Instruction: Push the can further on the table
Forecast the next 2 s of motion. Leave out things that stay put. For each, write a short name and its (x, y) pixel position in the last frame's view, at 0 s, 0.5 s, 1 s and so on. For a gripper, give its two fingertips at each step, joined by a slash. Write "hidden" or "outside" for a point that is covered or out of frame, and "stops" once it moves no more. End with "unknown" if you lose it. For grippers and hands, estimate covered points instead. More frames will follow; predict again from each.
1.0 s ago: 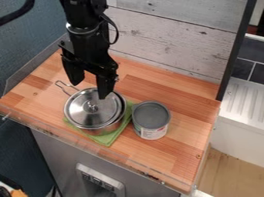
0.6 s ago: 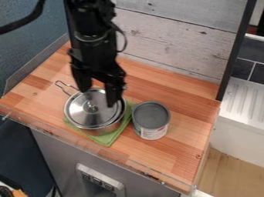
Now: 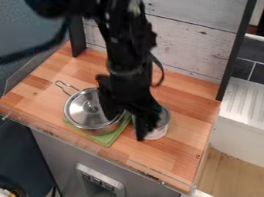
gray can with white label: (151, 120) (151, 120) (152, 117) (155, 107) (159, 92)
black robot gripper: (111, 119)/(140, 140) (119, 141)/(150, 159) (129, 139)/(159, 153) (135, 126)/(165, 137) (139, 106)/(167, 113)

